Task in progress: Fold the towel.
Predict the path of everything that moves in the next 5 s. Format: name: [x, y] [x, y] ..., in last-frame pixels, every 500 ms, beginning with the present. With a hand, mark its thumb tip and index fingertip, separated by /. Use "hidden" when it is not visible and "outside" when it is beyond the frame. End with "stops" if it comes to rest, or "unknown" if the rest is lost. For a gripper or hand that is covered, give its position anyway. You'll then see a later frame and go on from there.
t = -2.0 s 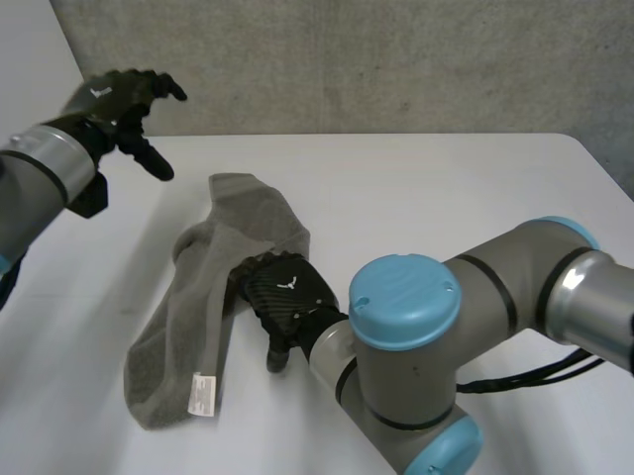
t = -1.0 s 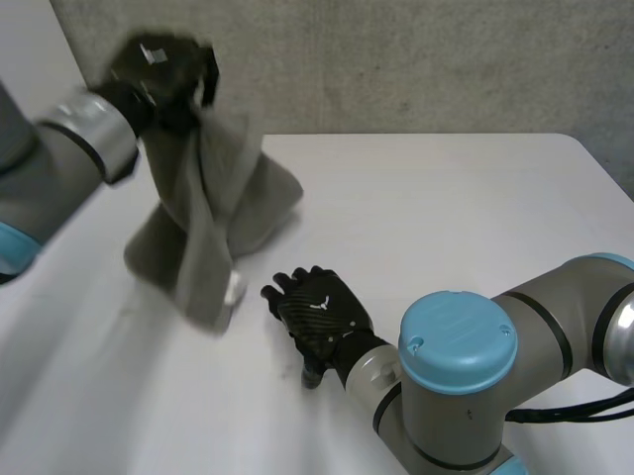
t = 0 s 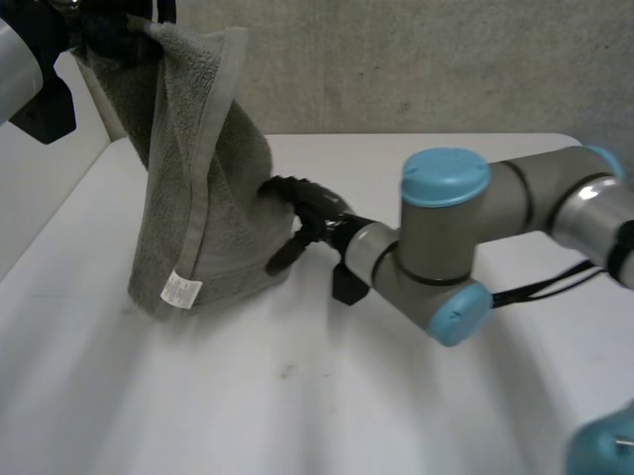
gray towel: [201, 173] [182, 188] [254, 238] [326, 288] [371, 320] [378, 323] [384, 324] [390, 323] [400, 319] [410, 268] [384, 170]
left robot hand: [156, 52]/[166, 28] [153, 65]/[162, 36] [190, 155]/[204, 134] [226, 245]/[245, 232] [257, 294]/[278, 268] [278, 280]/[300, 211] [287, 288]/[306, 197] [278, 327]/[287, 248] [270, 345]/[273, 287] [271, 256]/[277, 221] [252, 137]/[263, 110]
right robot hand: [271, 269]/[262, 191] [247, 294]/[228, 242] [329, 294]/[304, 231] [411, 293]/[381, 220] [445, 298]/[415, 221] [409, 312]/[385, 243] [410, 309]/[391, 247] [466, 283]/[450, 225] [522, 263]/[502, 205] [537, 192]/[511, 137] [487, 105]/[464, 66]

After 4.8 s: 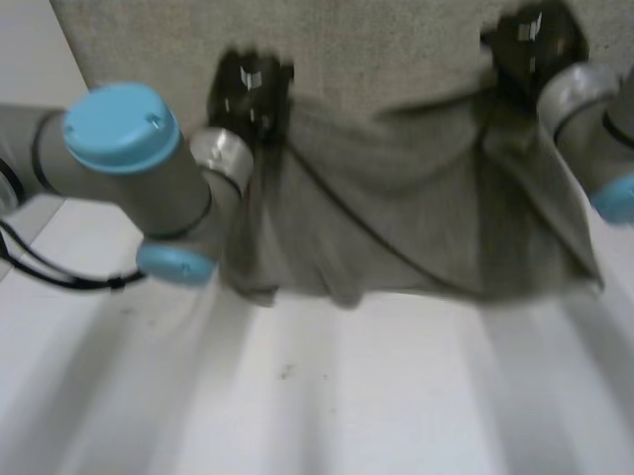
gray towel: [409, 201] [347, 124] [346, 169] [345, 214] [345, 242] [344, 246] [338, 237] [362, 266] [379, 288] [377, 284] [372, 282]
left robot hand: [277, 136]/[287, 104] [214, 140]/[227, 119] [205, 203]/[220, 177] [196, 267]/[214, 234] [188, 308]/[206, 270] [182, 308]/[200, 267] [174, 292]/[191, 257] [147, 305]/[169, 270] [157, 291]/[183, 251] [202, 246]/[225, 200] [192, 260]/[220, 192]
right robot hand: [508, 94]/[486, 47] [455, 121]/[431, 95] [467, 190]/[445, 161] [479, 260]/[460, 227] [490, 301]/[475, 267] [485, 302]/[476, 263] [502, 259]/[493, 229] [568, 271]/[538, 238] [578, 285]/[537, 238] [539, 261]/[501, 204] [539, 305]/[502, 233]

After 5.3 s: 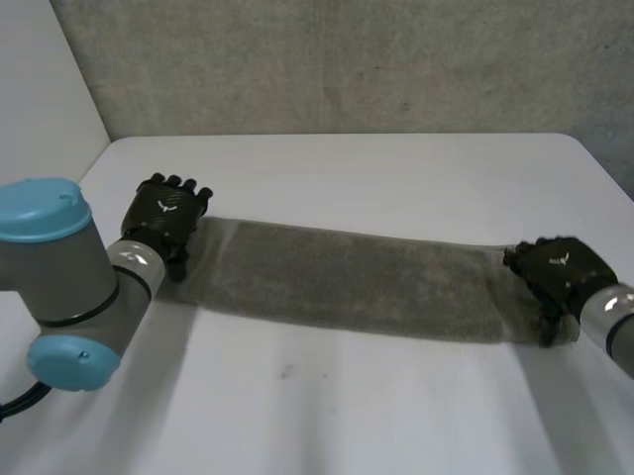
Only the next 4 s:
gray towel: [369, 281] [411, 283] [401, 286] [364, 293] [364, 294] [364, 294] [362, 292] [350, 287] [330, 281]
left robot hand: [178, 277]/[209, 193] [185, 279]/[208, 190] [189, 271]/[213, 180] [231, 276]/[260, 184] [264, 292]/[295, 199] [221, 286]/[242, 190] [197, 284]/[212, 186] [197, 278]/[210, 178] [189, 257]/[196, 153]
right robot hand: [546, 341]/[508, 260] [630, 297]/[610, 257] [426, 234]/[402, 198] [370, 313]/[345, 277] [472, 334]/[442, 284] [456, 336]/[424, 268] [459, 333]/[433, 271] [437, 321]/[418, 286] [334, 311]/[311, 273]

